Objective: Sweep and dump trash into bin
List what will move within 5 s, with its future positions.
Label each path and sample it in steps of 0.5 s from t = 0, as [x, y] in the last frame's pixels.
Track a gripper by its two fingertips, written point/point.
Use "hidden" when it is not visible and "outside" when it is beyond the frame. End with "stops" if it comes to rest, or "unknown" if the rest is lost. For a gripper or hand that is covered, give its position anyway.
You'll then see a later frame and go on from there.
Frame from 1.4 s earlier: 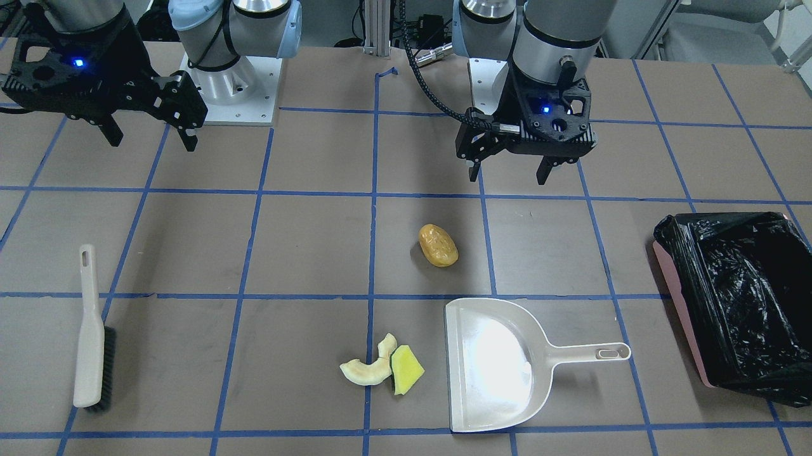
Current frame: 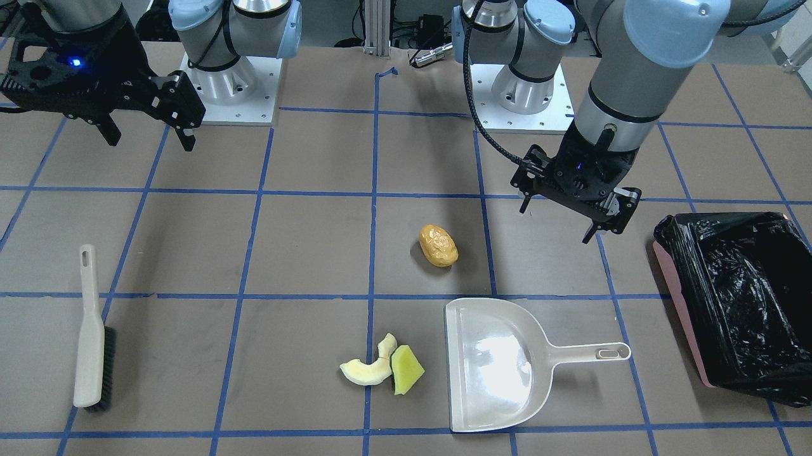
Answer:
white hand brush: [91, 337] [91, 337] [91, 337] [91, 337] [91, 337] [92, 337] [93, 337] [95, 337] [125, 348] [223, 358] [313, 355]
pale curved fruit slice: [370, 365] [370, 365] [370, 365] [370, 365] [370, 365] [370, 365] [370, 365] [370, 365] [370, 365] [370, 365] [411, 362]
yellow sponge piece: [406, 370] [406, 370] [406, 370] [406, 370] [406, 370] [406, 370] [406, 370] [406, 370] [406, 370] [406, 370] [435, 376]
robot's left gripper: [579, 237]/[523, 210] [596, 281]/[555, 238] [607, 323]/[589, 272] [605, 355]/[593, 303] [604, 371]/[591, 321] [603, 373]/[590, 324] [601, 372]/[589, 328] [599, 366]/[591, 337] [599, 360]/[594, 343] stops
robot's right gripper: [189, 148]/[121, 142] [189, 148]/[121, 142] [187, 153]/[119, 148] [151, 216]/[85, 216] [105, 260]/[41, 269] [107, 269]/[54, 280] [109, 264]/[73, 273] [97, 269]/[81, 272] [117, 273]/[100, 274] [229, 281]/[214, 281] [343, 287]/[329, 286]

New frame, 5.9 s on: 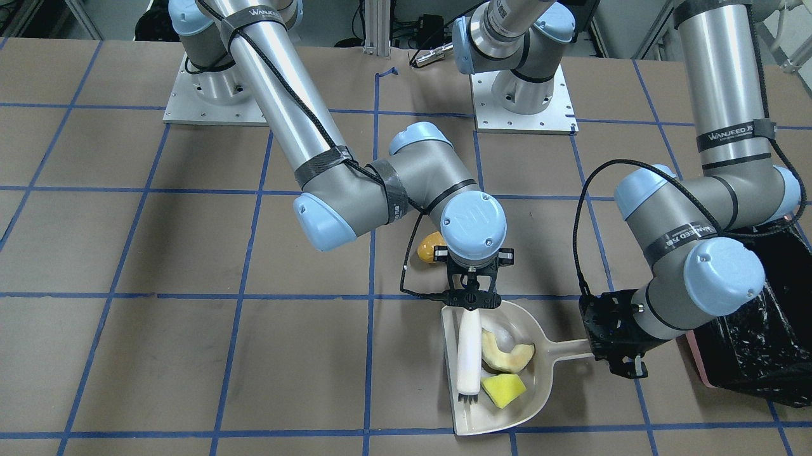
white hand brush: [469, 342] [431, 315] [393, 279] [356, 226] [364, 216] [393, 227] [425, 241] [458, 256] [416, 278] [346, 304] [273, 326]
white dustpan: [510, 364] [521, 352] [528, 330] [530, 285] [524, 263] [521, 259] [520, 257] [518, 256] [526, 260] [538, 265] [557, 268]
brown potato: [435, 246] [439, 243] [441, 242] [440, 242] [440, 242] [453, 251] [470, 261] [486, 272] [500, 280] [514, 287] [537, 291]
pale curved fruit slice: [506, 356] [515, 344] [522, 321] [523, 277] [517, 256] [516, 251] [516, 251] [516, 250] [523, 253] [532, 257] [549, 258]
yellow sponge piece: [504, 389] [515, 377] [522, 354] [522, 307] [516, 283] [520, 278] [525, 276] [531, 275] [542, 278] [555, 283] [576, 284]
robot's left gripper: [597, 357]/[592, 340] [599, 356]/[594, 338] [625, 330]/[620, 313] [613, 285]/[609, 270] [601, 256]/[598, 241] [599, 251]/[596, 236] [599, 251]/[596, 236] [602, 253]/[598, 238] [605, 256]/[601, 242] [613, 258]/[607, 243] [630, 256]/[622, 242]
robot's right gripper: [477, 262]/[464, 261] [457, 250]/[443, 249] [407, 191]/[393, 189] [386, 158]/[375, 154] [408, 158]/[397, 153] [448, 183]/[437, 181] [486, 193]/[474, 193] [473, 196]/[461, 196] [451, 199]/[440, 199] [403, 213]/[390, 212] [297, 242]/[283, 240]

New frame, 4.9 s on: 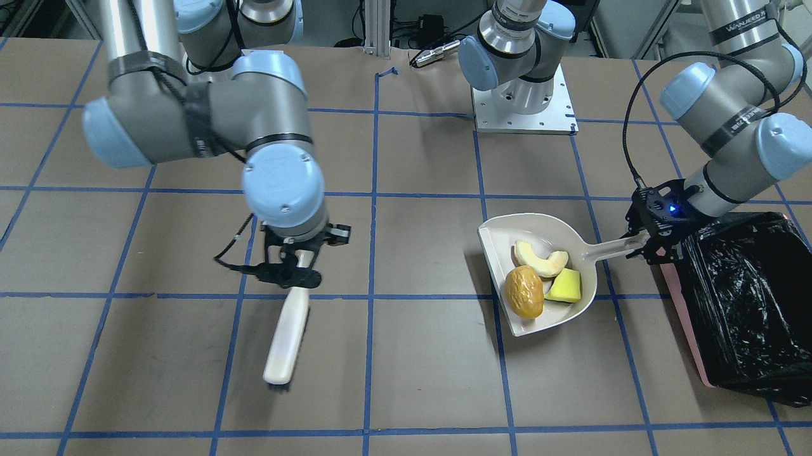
white hand brush: [289, 324] [208, 333] [126, 342] [84, 347] stops
white dustpan: [547, 270] [600, 259] [654, 249] [708, 240] [763, 233] [805, 225] [809, 215] [808, 236] [785, 253] [735, 263] [664, 290]
brown potato: [524, 293] [590, 283] [656, 272] [716, 265] [770, 261] [807, 262] [786, 276] [734, 266] [705, 260] hidden hidden
pale curved fruit slice: [539, 261] [589, 248] [639, 236] [694, 228] [754, 226] [794, 227] [772, 241] [737, 273] [717, 291] hidden hidden
yellow sponge piece: [565, 286] [622, 273] [679, 259] [709, 252] hidden hidden hidden hidden [766, 299] stops
robot's left gripper: [625, 257]/[619, 243] [653, 249]/[644, 235] [706, 230]/[696, 216] [794, 200]/[781, 187] outside outside outside outside outside outside [766, 298]/[758, 279]
robot's right gripper: [323, 238]/[308, 236] [199, 253]/[184, 252] [122, 270]/[107, 270] [114, 274]/[99, 274] [112, 271]/[97, 271] [111, 274]/[93, 274] [116, 278]/[74, 277] [93, 273]/[39, 271] [65, 185]/outside [140, 146]/[68, 141] [180, 152]/[108, 151]

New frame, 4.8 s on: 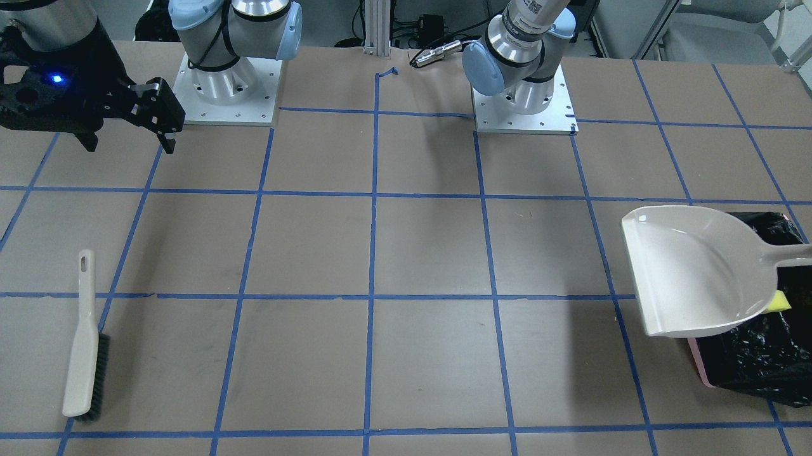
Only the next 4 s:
white dustpan: [709, 269] [615, 313] [563, 338] [526, 357] [524, 356] stops
robot's left gripper: outside [708, 317]/[701, 298] [634, 356]/[629, 337] [615, 363]/[611, 345] [604, 359]/[600, 340] [597, 365]/[589, 326] [566, 342]/[544, 303] [566, 297]/[522, 260] [584, 229]/[527, 206]

